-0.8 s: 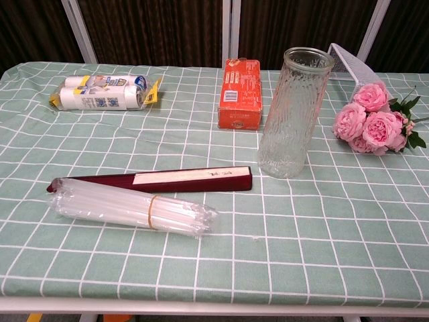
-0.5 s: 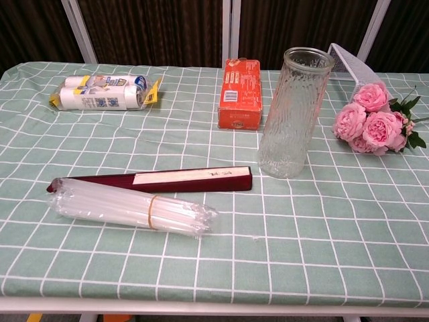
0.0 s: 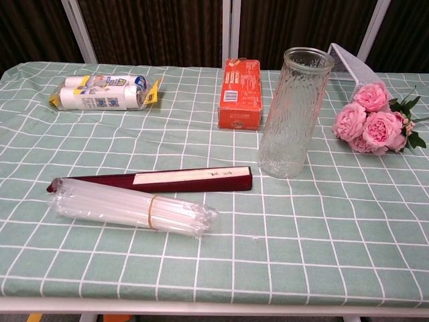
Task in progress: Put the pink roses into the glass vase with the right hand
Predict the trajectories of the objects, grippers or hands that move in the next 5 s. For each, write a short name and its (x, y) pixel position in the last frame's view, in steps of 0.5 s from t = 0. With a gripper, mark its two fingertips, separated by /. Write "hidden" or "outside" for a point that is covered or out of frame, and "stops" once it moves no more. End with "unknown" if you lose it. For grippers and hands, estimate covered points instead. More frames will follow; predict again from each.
pink rose bouquet: (381, 119) (381, 119) (381, 119) (381, 119) (380, 120) (381, 126) (387, 127) (394, 82) hidden hidden (328, 13)
right gripper: outside outside outside (389, 94)/(407, 139) (382, 95)/(397, 144) (377, 101)/(389, 145) (386, 103)/(395, 138) (400, 84)/(406, 113) outside outside outside

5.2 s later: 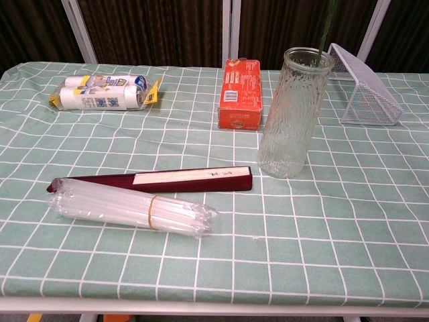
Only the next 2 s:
pink rose bouquet: (328, 13) (327, 16) (328, 30) (328, 35) (340, 35)

